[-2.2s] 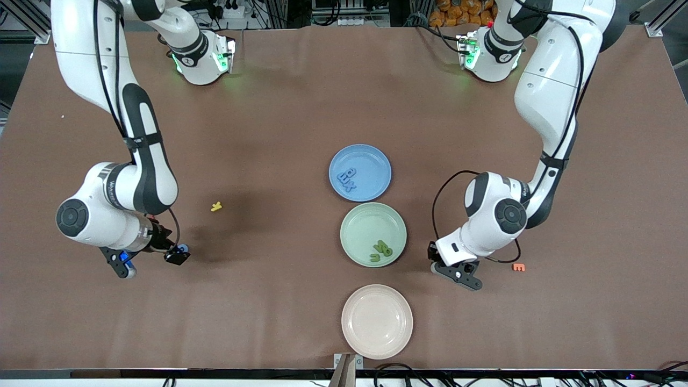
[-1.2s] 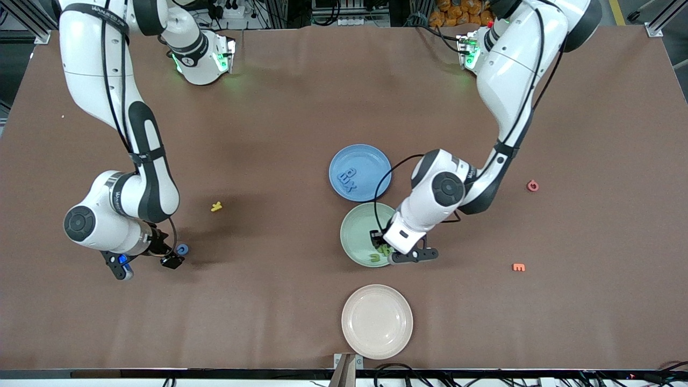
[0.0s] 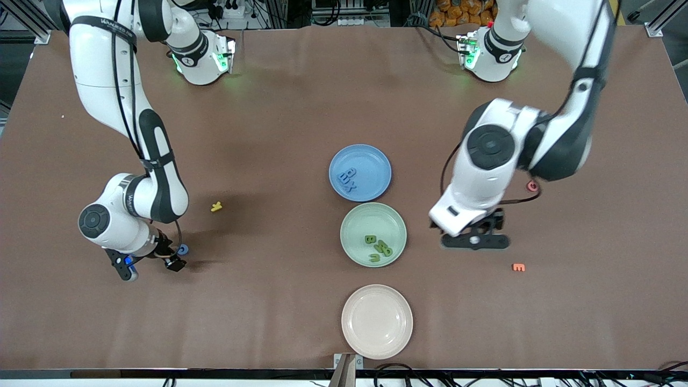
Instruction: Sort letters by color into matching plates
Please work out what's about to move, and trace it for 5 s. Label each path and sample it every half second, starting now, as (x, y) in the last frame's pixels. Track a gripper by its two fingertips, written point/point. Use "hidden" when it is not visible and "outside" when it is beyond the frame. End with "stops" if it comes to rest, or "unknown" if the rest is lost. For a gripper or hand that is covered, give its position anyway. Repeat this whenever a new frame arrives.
round blue letter: (183, 249) (183, 249) (183, 249) (183, 249) (183, 249) (183, 249) (183, 249) (183, 249) (195, 246) (209, 242) (220, 239)
robot's left gripper: (443, 231)/(481, 231) (522, 200)/(565, 198) (555, 180)/(596, 174) (548, 174)/(589, 169) (551, 174)/(593, 170) (566, 177)/(612, 170) (572, 176)/(618, 170) stops
robot's right gripper: (170, 244)/(183, 264) (173, 243)/(185, 260) (175, 243)/(187, 260) (177, 243)/(187, 257) (178, 243)/(188, 255) (180, 244)/(187, 253) (181, 245)/(187, 253) (181, 245)/(187, 253) (181, 245)/(189, 251) (187, 246)/(197, 248) (224, 239)/(235, 238)

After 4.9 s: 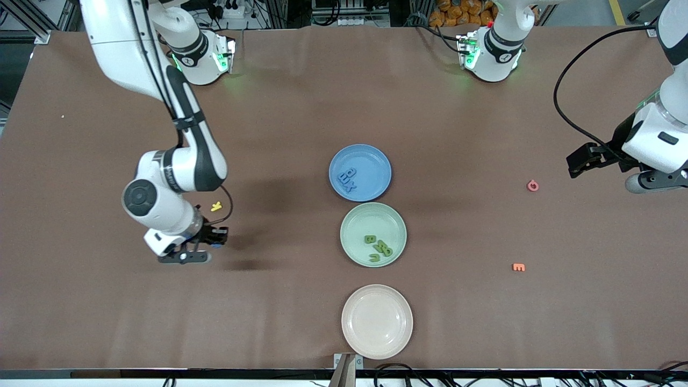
round blue letter: (220, 239) hidden hidden hidden hidden (357, 175) stops
robot's right gripper: (211, 242)/(222, 242) (267, 228)/(278, 224) (318, 197)/(328, 192) (346, 175)/(355, 168) (343, 180)/(361, 165) (315, 203)/(340, 186) (229, 242)/(258, 227) (164, 258)/(197, 246) (92, 231)/(129, 224) (49, 173)/(90, 173) (33, 152)/(75, 157)

